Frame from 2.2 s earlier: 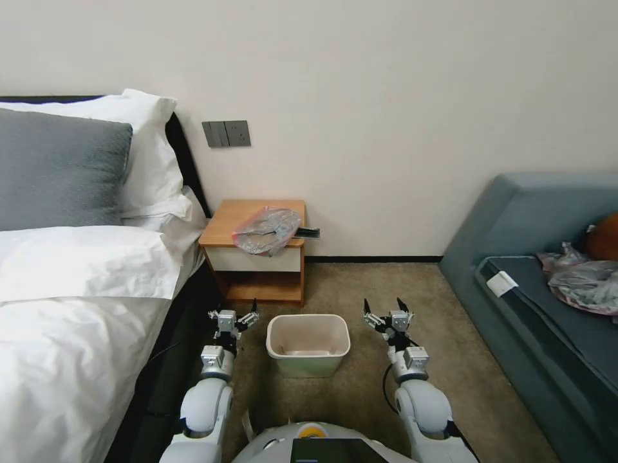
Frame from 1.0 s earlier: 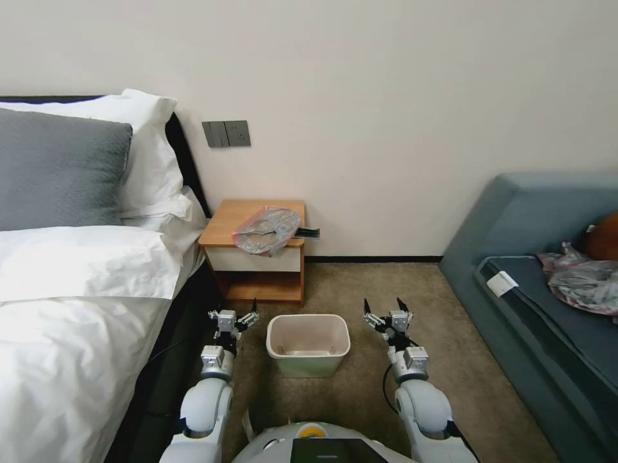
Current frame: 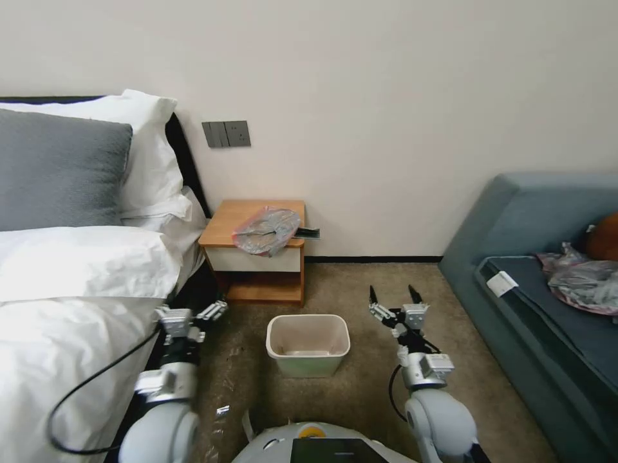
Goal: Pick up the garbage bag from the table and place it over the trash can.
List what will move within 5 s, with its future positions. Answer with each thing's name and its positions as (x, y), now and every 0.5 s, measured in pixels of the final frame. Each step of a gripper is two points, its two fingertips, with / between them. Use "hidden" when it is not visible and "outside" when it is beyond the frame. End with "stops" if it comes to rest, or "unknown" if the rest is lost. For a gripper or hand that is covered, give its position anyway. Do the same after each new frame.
gray garbage bag with pink drawstring: (270, 232) (270, 232) (270, 232) (270, 232) (270, 232) (270, 232) (270, 232) (270, 232) (270, 232) (269, 234) (267, 249)
robot's left gripper: (177, 284)/(221, 281) (162, 280)/(211, 278) (178, 292)/(221, 291) (184, 285)/(227, 287) (177, 283)/(222, 284) (173, 285)/(219, 285) (169, 289)/(215, 287) (170, 291)/(216, 289) (169, 290)/(216, 289) (169, 287)/(216, 286) (170, 285)/(217, 284)
robot's right gripper: (408, 286)/(370, 287) (419, 279)/(378, 277) (402, 280)/(369, 274) (375, 273)/(367, 251) (347, 256)/(345, 232) (323, 253)/(321, 230) (318, 243)/(316, 220) (314, 242)/(312, 219) (310, 234)/(309, 223) (308, 230)/(308, 230) (309, 237)/(309, 237)

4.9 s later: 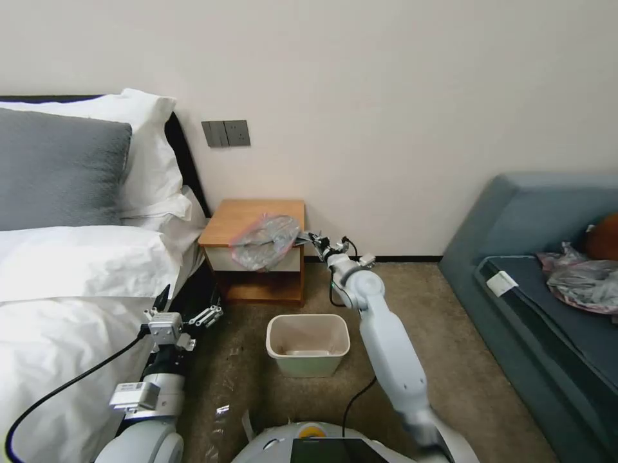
gray garbage bag with pink drawstring: (267, 242) (264, 276) (269, 308) (269, 324) (270, 337) (275, 336) stops
robot's left gripper: (170, 286)/(217, 284) (170, 283)/(217, 282) (173, 283)/(219, 282) (174, 283)/(219, 283) (175, 284)/(219, 283) (175, 285)/(219, 284) (178, 285)/(222, 285) (210, 291)/(250, 294) (252, 308)/(286, 314) (260, 319)/(277, 322) (249, 326)/(264, 327)
robot's right gripper: (309, 234)/(309, 234) (302, 255)/(302, 255) (300, 282)/(300, 282) (309, 303)/(309, 303) (314, 314)/(311, 313) (328, 323)/(313, 314) (345, 319)/(324, 305) (354, 314)/(333, 300) (363, 313)/(342, 298) stops

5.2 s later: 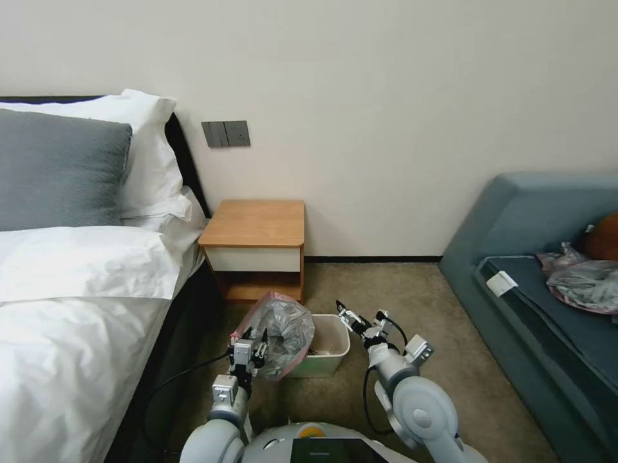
gray garbage bag with pink drawstring: (276, 336) (279, 334) (289, 330) (292, 330) (292, 334) (289, 334) (280, 326) (272, 315) (268, 317) stops
pale green trash can: (308, 344) (308, 344) (308, 344) (308, 344) (308, 344) (306, 342) (298, 331) (291, 316) stops
robot's left gripper: (251, 329)/(267, 330) (256, 328)/(268, 328) (265, 326)/(275, 327) (266, 326)/(277, 325) (267, 328)/(277, 328) (270, 330)/(275, 330) (261, 317)/(263, 316) (252, 304)/(254, 304) stops
robot's right gripper: (358, 317)/(337, 301) (359, 319)/(338, 304) (359, 321)/(337, 306) (357, 324)/(335, 310) (358, 325)/(335, 311) (358, 324)/(336, 310) (355, 297)/(332, 288) (322, 305)/(294, 316) (305, 306)/(277, 323) (301, 300)/(273, 317) (294, 300)/(277, 309)

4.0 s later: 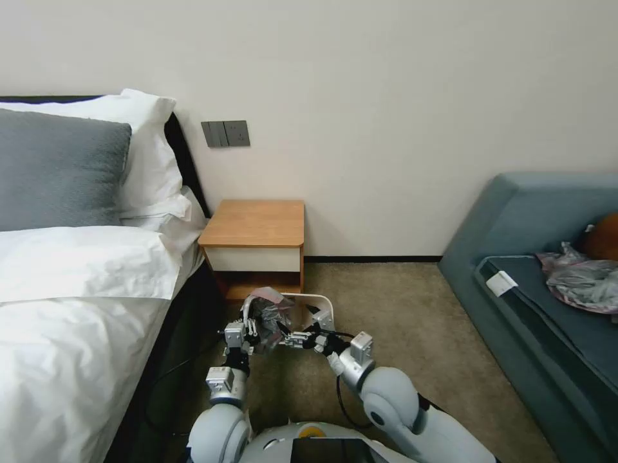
gray garbage bag with pink drawstring: (268, 317) (269, 319) (270, 320) (270, 321) (273, 321) (277, 318) (282, 311) (284, 308) (283, 304) (281, 301) (277, 300)
pale green trash can: (289, 318) (289, 319) (290, 320) (291, 321) (289, 322) (289, 323) (291, 323) (290, 319) (287, 310) (285, 306) (280, 304)
robot's left gripper: (249, 304)/(251, 304) (249, 304)/(252, 304) (250, 304)/(253, 304) (251, 306)/(253, 306) (249, 307)/(251, 307) (249, 308)/(251, 308) (253, 307)/(255, 307) (250, 302)/(252, 302) (247, 296)/(248, 296) (245, 296)/(246, 295) (240, 295)/(242, 295)
robot's right gripper: (305, 306)/(277, 323) (301, 300)/(273, 317) (294, 300)/(277, 309) (287, 303)/(285, 304) (287, 304)/(287, 304) (293, 276)/(293, 276) (303, 267)/(302, 267) (316, 270)/(316, 270) (329, 272)/(321, 273) (346, 273)/(325, 275) (324, 289)/(300, 286)

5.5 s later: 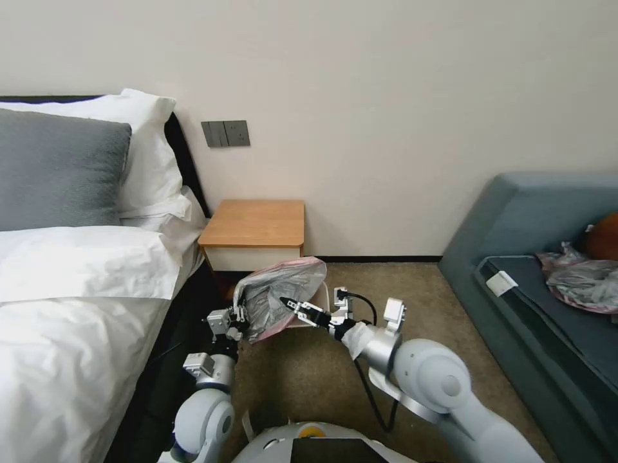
gray garbage bag with pink drawstring: (279, 296) (278, 296) (275, 297) (270, 298) (267, 297) (266, 296) (265, 294) (265, 293) (268, 292) (272, 290) (274, 289)
pale green trash can: (282, 302) (281, 301) (278, 301) (270, 300) (266, 298) (265, 297) (263, 295) (263, 294) (267, 294) (271, 292) (272, 291)
robot's left gripper: (241, 291)/(243, 291) (240, 290)/(241, 290) (237, 292)/(239, 291) (230, 291)/(232, 290) (225, 288)/(227, 287) (228, 287)/(230, 286) (225, 286)/(227, 286) (215, 287)/(216, 286) (224, 287)/(225, 287) (229, 287)/(230, 286) (229, 286)/(231, 286)
robot's right gripper: (302, 308)/(282, 299) (291, 306)/(284, 304) (288, 309)/(288, 309) (288, 322)/(288, 322) (303, 318)/(303, 318) (316, 301)/(316, 301) (321, 301)/(316, 302) (324, 303)/(304, 312) (330, 274)/(305, 276) (330, 269)/(307, 267) (321, 268)/(310, 267)

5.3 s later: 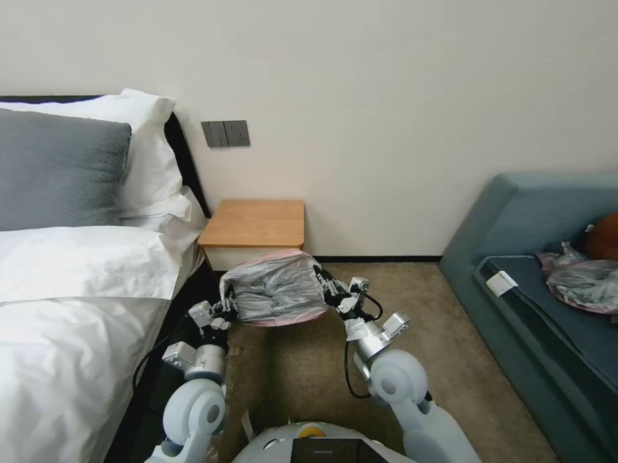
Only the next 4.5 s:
gray garbage bag with pink drawstring: (274, 288) (274, 287) (274, 286) (272, 287) (271, 288) (268, 288) (261, 285) (264, 288) (271, 294) (276, 298)
pale green trash can: (272, 290) (273, 289) (274, 287) (272, 287) (270, 287) (267, 287) (261, 284) (264, 288) (271, 294) (276, 298)
robot's right gripper: (317, 267)/(315, 266) (316, 262)/(316, 262) (322, 258)/(322, 258) (320, 271)/(320, 271) (318, 269)/(318, 269) (320, 266)/(320, 266) (332, 274)/(322, 274) (337, 245)/(311, 255) (267, 264)/(252, 286) (257, 298)/(256, 302)

